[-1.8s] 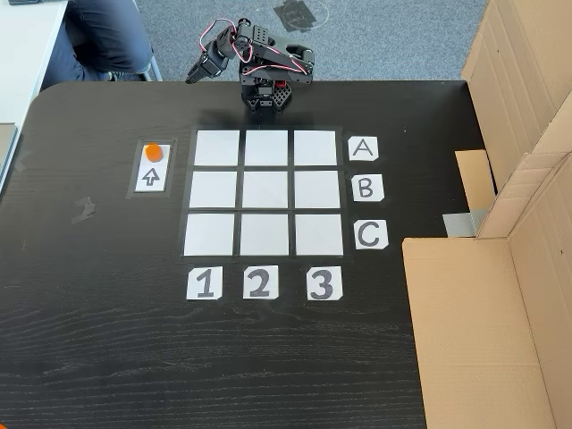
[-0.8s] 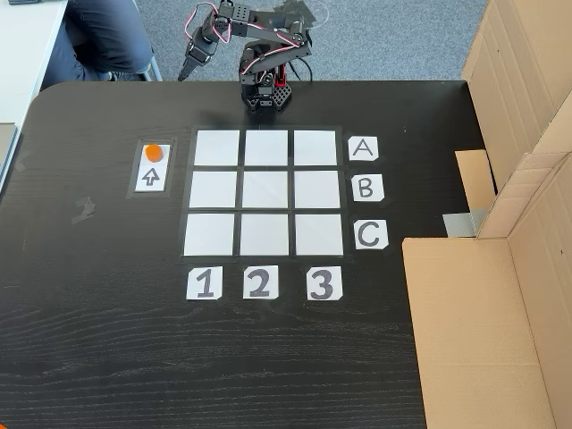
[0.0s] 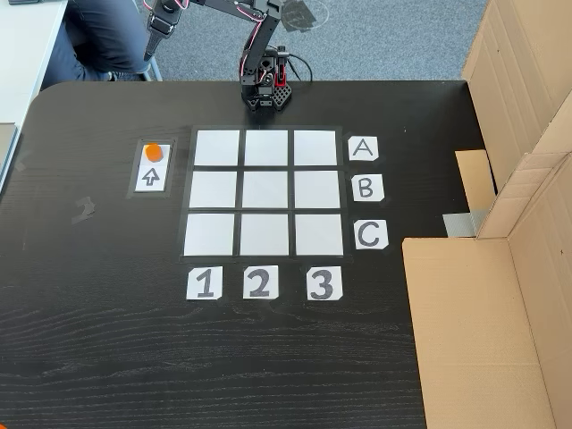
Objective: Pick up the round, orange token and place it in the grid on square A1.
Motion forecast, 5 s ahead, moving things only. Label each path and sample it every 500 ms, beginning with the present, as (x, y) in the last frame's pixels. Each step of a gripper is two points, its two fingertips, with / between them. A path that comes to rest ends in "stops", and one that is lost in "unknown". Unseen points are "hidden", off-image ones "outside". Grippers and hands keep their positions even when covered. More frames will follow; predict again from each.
gripper: (149, 51)/(156, 35) (148, 84)/(149, 67) (153, 112)/(151, 95) (165, 130)/(160, 113) (161, 138)/(156, 120) (160, 146)/(155, 128) (160, 151)/(154, 133) (159, 154)/(152, 137) (154, 155)/(149, 137) (155, 156)/(151, 142) (155, 156)/(152, 147)

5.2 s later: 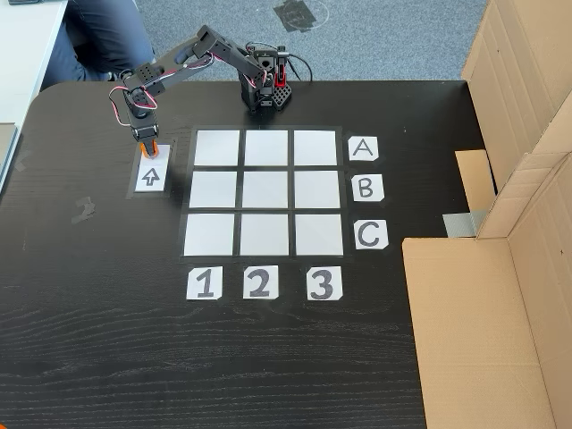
round orange token: (149, 149) (138, 111) (145, 92) (181, 104) (204, 116) (208, 128) (213, 137) (218, 140) stops
gripper: (152, 153)/(149, 144) (128, 114)/(127, 105) (146, 87)/(145, 79) (187, 103)/(183, 95) (213, 120)/(208, 112) (213, 131)/(207, 123) (217, 139)/(211, 132) (220, 141)/(213, 134) (219, 144)/(212, 137) (217, 144)/(205, 130) (211, 142)/(197, 124)

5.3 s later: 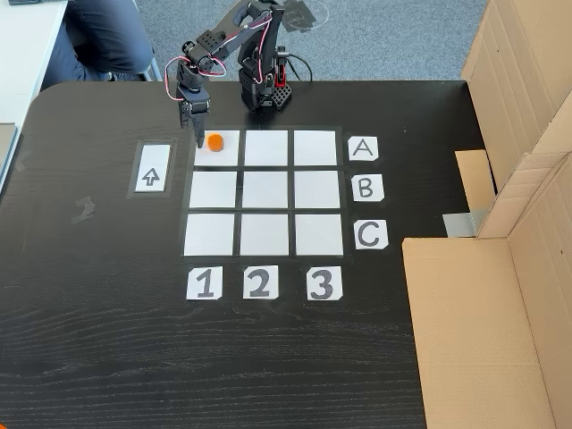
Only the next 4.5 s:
gripper: (191, 136)/(179, 117) (164, 98)/(158, 80) (160, 57)/(162, 39) (170, 52)/(175, 40) (181, 67)/(181, 66) (187, 78)/(187, 78) stops

